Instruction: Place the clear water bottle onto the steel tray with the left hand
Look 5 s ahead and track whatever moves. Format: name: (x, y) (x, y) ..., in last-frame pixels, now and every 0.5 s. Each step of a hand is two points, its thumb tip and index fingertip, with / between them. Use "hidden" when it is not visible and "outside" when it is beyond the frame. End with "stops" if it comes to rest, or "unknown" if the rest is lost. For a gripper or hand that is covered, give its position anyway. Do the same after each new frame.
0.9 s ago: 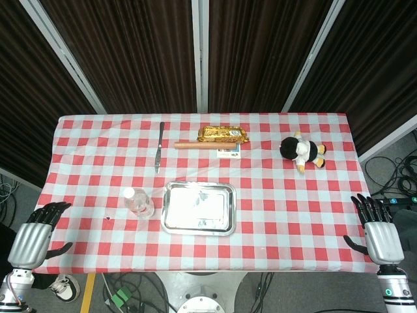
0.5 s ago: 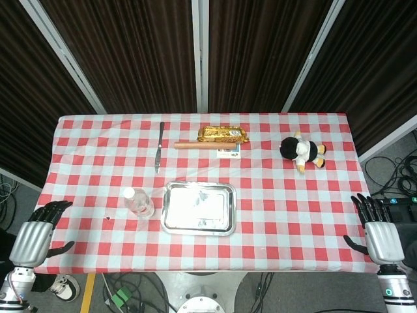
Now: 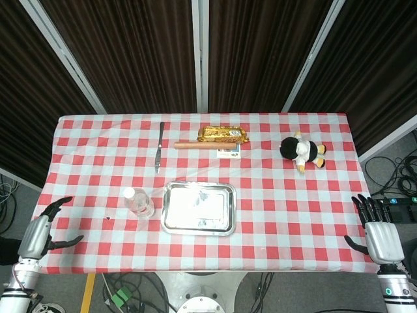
clear water bottle: (139, 203) (139, 203) (139, 203) (139, 203) (138, 203) (140, 199) (140, 173) (137, 164) (141, 170) (118, 160) (116, 160)
left robot hand: (83, 236)/(72, 198) (112, 218)/(102, 183) (130, 219)/(124, 183) (143, 219)/(140, 183) (147, 215)/(147, 192) (152, 206)/(151, 190) (152, 179)/(151, 163) (149, 170)/(147, 155) (153, 176)/(151, 161) (132, 166)/(128, 151) (130, 165)/(126, 151)
right robot hand: (345, 236)/(352, 197) (347, 235)/(354, 196) (348, 234)/(356, 196) (350, 233)/(359, 195) (351, 232)/(360, 194) (352, 232)/(361, 193) (350, 233)/(359, 194) stops

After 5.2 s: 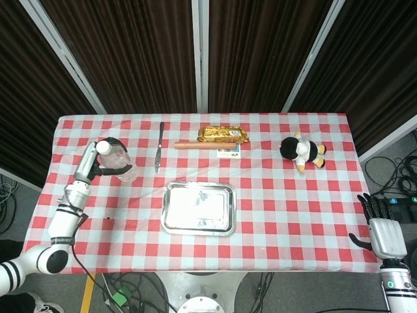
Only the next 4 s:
clear water bottle: (117, 161) (175, 185) (192, 197) (190, 204) (192, 204) stops
left robot hand: (132, 166)/(127, 152) (187, 191)/(184, 176) (204, 203)/(202, 188) (202, 212)/(201, 195) (203, 216)/(204, 191) (204, 212)/(203, 173) (195, 192)/(193, 149) (149, 175)/(147, 136) (96, 190)/(100, 160)

